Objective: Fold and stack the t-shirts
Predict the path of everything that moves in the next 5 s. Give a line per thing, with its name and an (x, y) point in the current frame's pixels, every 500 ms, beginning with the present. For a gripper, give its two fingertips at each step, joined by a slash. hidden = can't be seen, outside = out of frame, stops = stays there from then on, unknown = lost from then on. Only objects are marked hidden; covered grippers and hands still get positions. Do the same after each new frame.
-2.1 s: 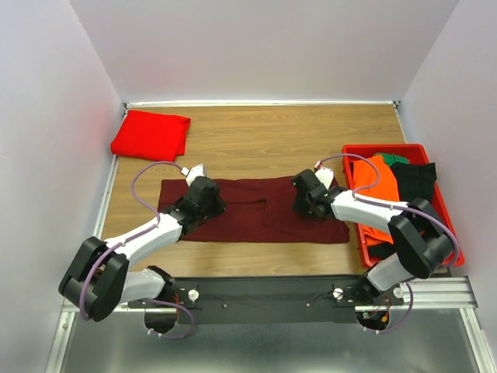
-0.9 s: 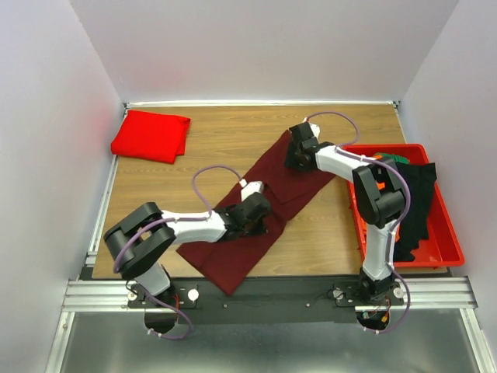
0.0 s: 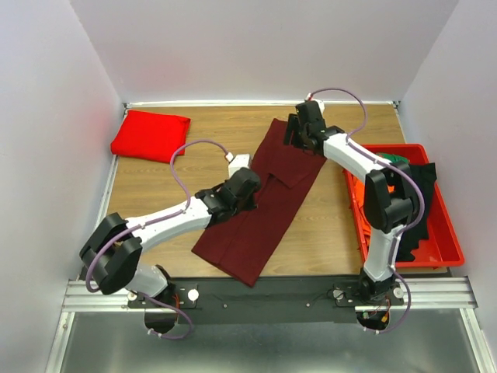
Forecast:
maroon t-shirt: (262, 202) (270, 194) (276, 186) (277, 182) stops
robot's left gripper: (249, 198)/(254, 198) (256, 222)/(259, 222) (288, 208)/(291, 208) (260, 178)/(267, 177) (263, 216)/(270, 217) (265, 231)/(272, 233) (263, 234)/(272, 236) (265, 236)/(268, 237) stops
robot's right gripper: (286, 141)/(305, 144) (284, 147)/(299, 149) (268, 128)/(288, 128) (278, 117)/(295, 119) (268, 163)/(280, 164) (267, 160)/(275, 161) (268, 161)/(272, 161) (268, 160)/(270, 160) (269, 160)/(269, 160) (274, 157)/(274, 157) (277, 159)/(277, 159)

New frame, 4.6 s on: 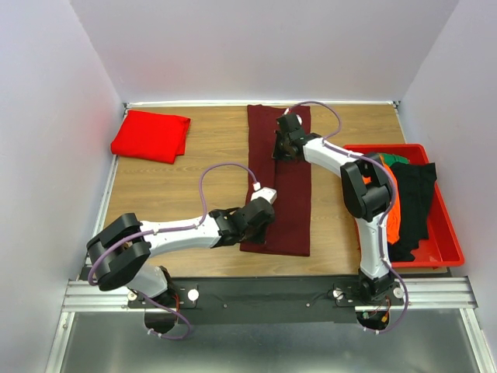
maroon t-shirt: (277, 182) (279, 182) (280, 183) (280, 183) (280, 183) (280, 183) (280, 184) (280, 187) (279, 191) (278, 194) (277, 177)
robot's left gripper: (265, 234)/(265, 234) (269, 236)/(269, 236) (258, 223)/(267, 225) (235, 223)/(241, 223) (238, 229)/(247, 229) (246, 242)/(254, 243) (252, 249)/(253, 249) (253, 254)/(253, 254) (254, 257)/(254, 257) (253, 268)/(253, 268) (259, 216)/(259, 216)
robot's right gripper: (275, 157)/(275, 157) (277, 159)/(277, 159) (275, 160)/(287, 162) (289, 174)/(297, 175) (288, 193)/(296, 194) (300, 214)/(309, 216) (305, 238)/(317, 241) (309, 257)/(317, 260) (311, 262)/(311, 262) (315, 258)/(315, 258) (308, 214)/(308, 214)

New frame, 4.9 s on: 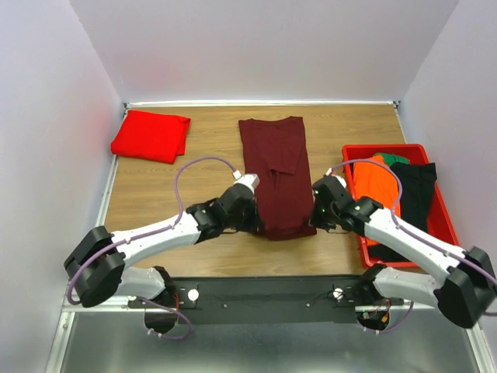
maroon t-shirt: (277, 178) (277, 172) (278, 167) (277, 163) (277, 165) (275, 175) (273, 186) (271, 195) stops
robot's left gripper: (262, 224)/(262, 224) (256, 193)/(256, 193) (257, 182)/(257, 182) (255, 167)/(255, 167) (241, 162)/(256, 158) (267, 177)/(267, 177) (263, 210)/(263, 210) (254, 238)/(254, 238) (241, 187)/(241, 187) (230, 189)/(239, 187) (229, 197)/(238, 195)
robot's right gripper: (309, 222)/(309, 222) (301, 185)/(301, 185) (308, 175)/(308, 175) (302, 165)/(302, 165) (298, 156)/(314, 161) (295, 169)/(305, 172) (290, 205)/(300, 207) (287, 232)/(297, 234) (290, 189)/(302, 190) (293, 193)/(304, 193) (293, 192)/(304, 192)

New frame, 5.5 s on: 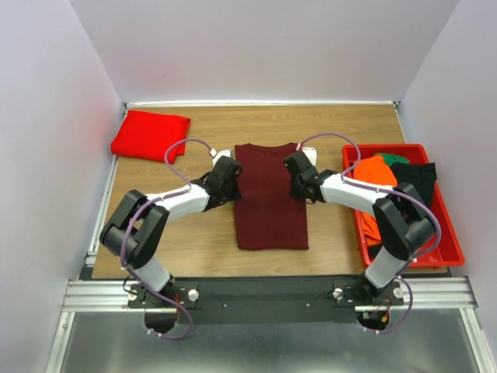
robot's left gripper: (236, 193)/(238, 193) (243, 190)/(243, 190) (251, 184)/(251, 184) (250, 186)/(250, 186) (241, 182)/(253, 181) (257, 202)/(257, 202) (254, 228)/(254, 228) (253, 229)/(253, 229) (252, 220)/(253, 220) (249, 245)/(249, 245) (243, 243)/(249, 243)
robot's right gripper: (295, 192)/(300, 192) (299, 183)/(299, 183) (306, 191)/(306, 191) (310, 185)/(310, 185) (303, 180)/(317, 182) (304, 187)/(306, 187) (303, 199)/(305, 200) (307, 196)/(312, 197) (300, 211)/(306, 212) (301, 234)/(305, 235) (305, 230)/(314, 232)

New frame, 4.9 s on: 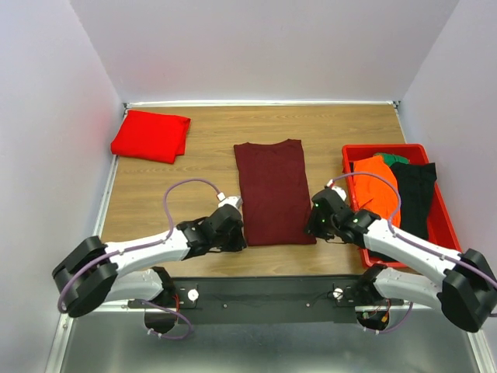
maroon t-shirt: (274, 194) (274, 194) (274, 194) (274, 194) (274, 196) (273, 199) (273, 200) (272, 189) (270, 176) (269, 171) (269, 170)
robot's left gripper: (245, 245)/(246, 245) (243, 245)/(254, 244) (245, 245)/(255, 244) (249, 244)/(254, 243) (248, 244)/(248, 244) (245, 255)/(245, 255) (244, 232)/(244, 232) (242, 193)/(242, 193) (242, 157)/(242, 157) (221, 134)/(234, 129) (245, 175)/(246, 175)
robot's right gripper: (304, 230)/(312, 232) (308, 238)/(322, 242) (310, 238)/(323, 242) (307, 234)/(317, 237) (309, 239)/(309, 239) (309, 251)/(309, 251) (311, 225)/(312, 225) (308, 192)/(308, 192) (302, 155)/(303, 155) (292, 140)/(310, 144) (287, 166)/(302, 169)

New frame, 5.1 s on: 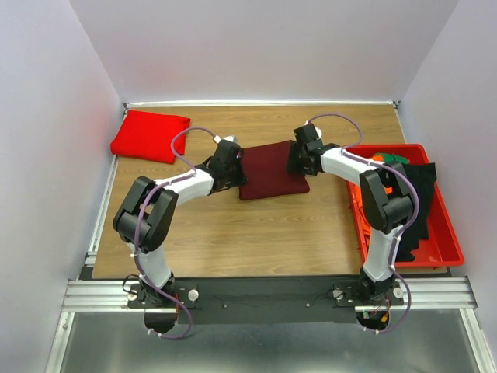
maroon t-shirt: (269, 170) (271, 176) (271, 183) (271, 183) (271, 183) (256, 169) (221, 147) (185, 131) (170, 127) (168, 123) (165, 113)
robot's left gripper: (246, 179)/(246, 179) (244, 188)/(245, 188) (231, 182)/(242, 178) (225, 185)/(240, 181) (234, 184)/(247, 180) (241, 176)/(241, 176) (200, 133)/(200, 133) (161, 121)/(161, 121) (152, 109)/(152, 109) (151, 101)/(151, 101) (149, 94)/(149, 94)
robot's right gripper: (288, 170)/(302, 172) (293, 179)/(307, 182) (294, 175)/(309, 178) (264, 197)/(271, 196) (263, 196)/(270, 196) (259, 185)/(273, 185) (265, 172)/(280, 171) stops

